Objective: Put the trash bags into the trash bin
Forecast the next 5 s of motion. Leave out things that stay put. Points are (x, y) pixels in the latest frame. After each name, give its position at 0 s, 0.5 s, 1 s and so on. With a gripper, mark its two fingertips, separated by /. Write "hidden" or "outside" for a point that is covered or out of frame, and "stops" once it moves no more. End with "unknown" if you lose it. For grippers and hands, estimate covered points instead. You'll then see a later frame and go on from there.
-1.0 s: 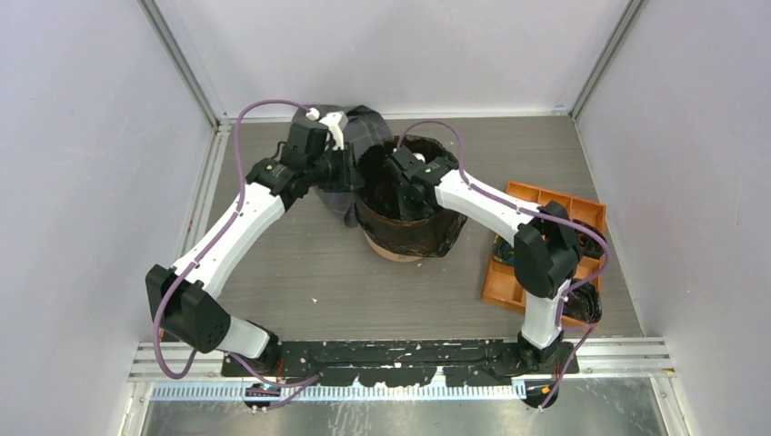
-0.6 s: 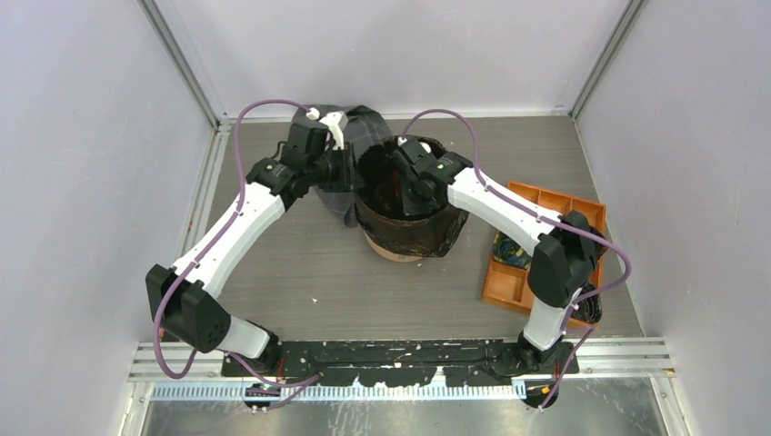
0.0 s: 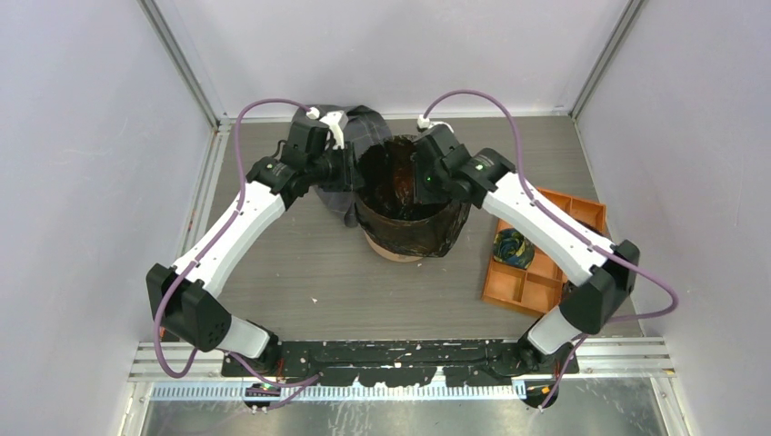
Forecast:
robot's left gripper: (353, 182)/(364, 182) (353, 182)/(364, 182) (346, 175)/(372, 175) (326, 175)/(361, 175) (314, 192)/(341, 176) (332, 201)/(354, 181) (339, 213)/(360, 193) stops
robot's right gripper: (414, 197)/(422, 196) (433, 189)/(461, 189) (442, 202)/(480, 204) (462, 202)/(498, 210) (484, 191)/(501, 203) (462, 182)/(475, 194) (455, 192)/(469, 205) (477, 193)/(496, 211) (463, 243)/(476, 254) (436, 254)/(452, 264) (431, 255)/(448, 267)

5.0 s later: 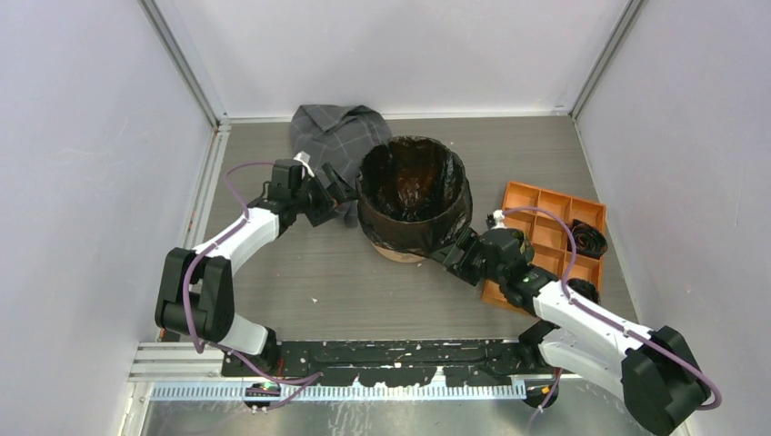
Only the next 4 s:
robot's left gripper: (338, 214)/(359, 195) (337, 214)/(359, 196) (337, 214)/(359, 196) (337, 214)/(358, 195) (336, 213)/(358, 195) (324, 203)/(350, 188) (304, 210)/(334, 207) (299, 221)/(329, 221) (299, 225)/(330, 225)
robot's right gripper: (431, 256)/(448, 268) (449, 250)/(468, 264) (465, 227)/(488, 243) (452, 223)/(472, 240) (455, 224)/(476, 242) (472, 215)/(498, 236) (490, 203)/(521, 220) (493, 209)/(525, 225) (497, 211)/(530, 227)

